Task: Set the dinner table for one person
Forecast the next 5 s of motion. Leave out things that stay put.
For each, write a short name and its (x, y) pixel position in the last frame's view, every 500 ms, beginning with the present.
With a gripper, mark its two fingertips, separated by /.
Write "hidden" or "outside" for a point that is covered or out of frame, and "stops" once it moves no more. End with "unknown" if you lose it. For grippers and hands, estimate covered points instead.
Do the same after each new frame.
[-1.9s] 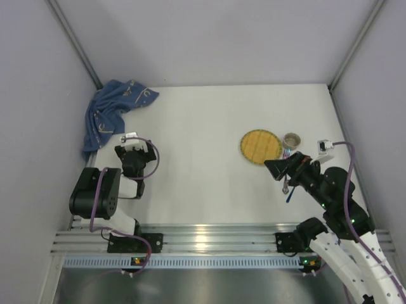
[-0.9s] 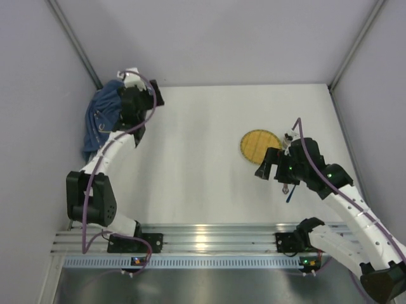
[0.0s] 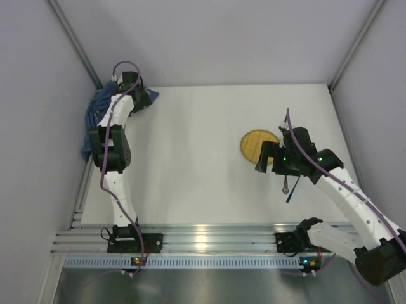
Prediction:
blue cloth placemat: (113, 112) (113, 112) (116, 114) (135, 121) (151, 129) (151, 129) (155, 130) (170, 135) (189, 143) stops
robot's left gripper: (130, 115)/(146, 107) (133, 108)/(146, 98) (137, 106)/(137, 106) (186, 103)/(189, 101) (204, 105)/(223, 96) (178, 150)/(198, 150) (194, 146)/(197, 146) (214, 149)/(214, 149) (230, 164)/(248, 167) (205, 153)/(225, 153) (170, 174)/(190, 171)
robot's right gripper: (257, 168)/(279, 170) (253, 161)/(276, 162) (249, 157)/(271, 157) (251, 160)/(273, 160) (257, 167)/(279, 168) (258, 172)/(280, 173) (259, 174)/(282, 175) (262, 175)/(285, 176) (264, 170)/(287, 171) (261, 165)/(281, 173) (258, 160)/(274, 172)

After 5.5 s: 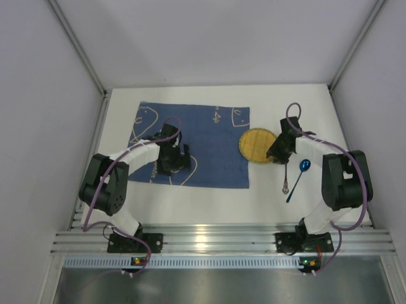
blue cloth placemat: (191, 145) (193, 148) (196, 150) stops
round yellow woven plate: (259, 146) (259, 141) (262, 138) (273, 153) (275, 167) (275, 167) (275, 167) (273, 165) (276, 161) (254, 121) (200, 134)
robot's left gripper: (171, 175)/(191, 171) (182, 178)/(201, 174) (188, 174)/(207, 173) (173, 157)/(194, 156) (165, 164)/(187, 162) (172, 166)/(193, 163) (171, 165)/(192, 164) (169, 169)/(190, 168) (169, 176)/(191, 175) (166, 165)/(189, 163) (144, 156)/(168, 150)
robot's right gripper: (268, 157)/(274, 161) (275, 150)/(276, 151) (278, 135)/(278, 136) (248, 121)/(248, 121) (251, 126)/(267, 136) (287, 170)/(301, 186) (284, 165)/(295, 180) (285, 172)/(288, 177) (289, 171)/(289, 171) (286, 122)/(287, 123) (210, 136)/(210, 136)

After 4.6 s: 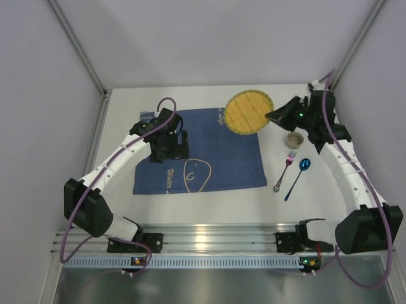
round yellow woven plate: (249, 112) (187, 139) (192, 149) stops
small beige cup: (294, 140) hidden hidden hidden (294, 140) (294, 140) (296, 130) (251, 107) (236, 117) (237, 123) hidden
robot's left gripper: (162, 161)/(185, 159) (143, 160)/(167, 154) (143, 164)/(167, 157) (148, 160)/(171, 154) (165, 156)/(187, 151) (178, 148)/(198, 144) (173, 144)/(193, 139) (171, 142)/(192, 137) (160, 143)/(181, 137) (182, 139)/(203, 139) (251, 148)/(268, 156)
robot's right gripper: (268, 116)/(268, 117) (203, 136)/(204, 136) (208, 145)/(209, 146) (214, 138)/(224, 144) (303, 125)/(314, 136) (300, 138)/(307, 144) (299, 137)/(300, 138) (255, 103)/(256, 104) (241, 126)/(242, 127) (248, 125)/(264, 130) (293, 160)/(308, 169)

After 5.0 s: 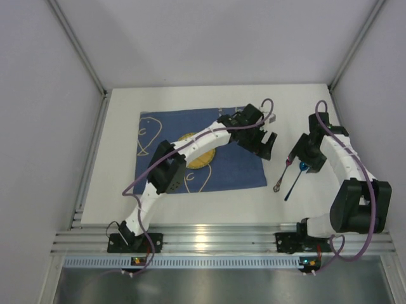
iridescent purple fork: (284, 171) (284, 171) (283, 171) (280, 166) (262, 132) (252, 131) (248, 124) (238, 121) (212, 121) (162, 135) (160, 147)
robot's left gripper: (253, 150)/(269, 158) (235, 149)/(252, 157) (226, 142)/(244, 150) (221, 139)/(239, 146) (232, 139)/(245, 144) (239, 140)/(247, 142) (242, 143)/(244, 143) (227, 142)/(236, 142) (170, 124)/(185, 121) (142, 150)/(159, 144) (130, 160)/(148, 153)
robot's right gripper: (293, 162)/(307, 171) (282, 169)/(290, 174) (284, 164)/(288, 166) (285, 164)/(286, 164) (266, 122)/(266, 122) (254, 125)/(254, 125) (249, 118)/(249, 118) (247, 117)/(247, 117) (213, 115)/(213, 115) (161, 131)/(161, 131) (160, 141)/(160, 141)

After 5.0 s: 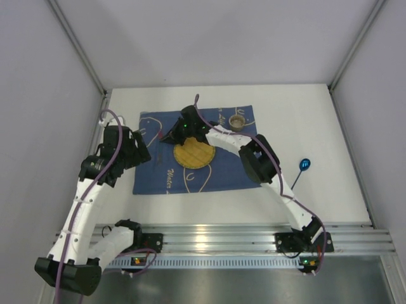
iridescent purple fork: (160, 148) (161, 153) stops
shiny blue spoon: (298, 179) (298, 179) (298, 179) (298, 179) (298, 179) (296, 176) (272, 151) (229, 146) stops
robot's left gripper: (129, 160)/(147, 154) (130, 160)/(148, 154) (132, 156)/(150, 150) (147, 149)/(163, 144) (153, 142)/(169, 138) (155, 142)/(171, 138) (156, 141)/(172, 137) (155, 139)/(171, 135) (154, 139)/(170, 135) (136, 129)/(156, 126) (132, 158)/(149, 155)
robot's right gripper: (160, 142)/(160, 142) (160, 146)/(164, 150) (164, 140)/(169, 143) (290, 144)/(296, 149) (297, 174)/(302, 178) (303, 178)/(304, 178) (267, 131)/(267, 131) (229, 144)/(230, 144) (221, 140)/(234, 140) (220, 125)/(240, 121) (244, 153)/(266, 148)

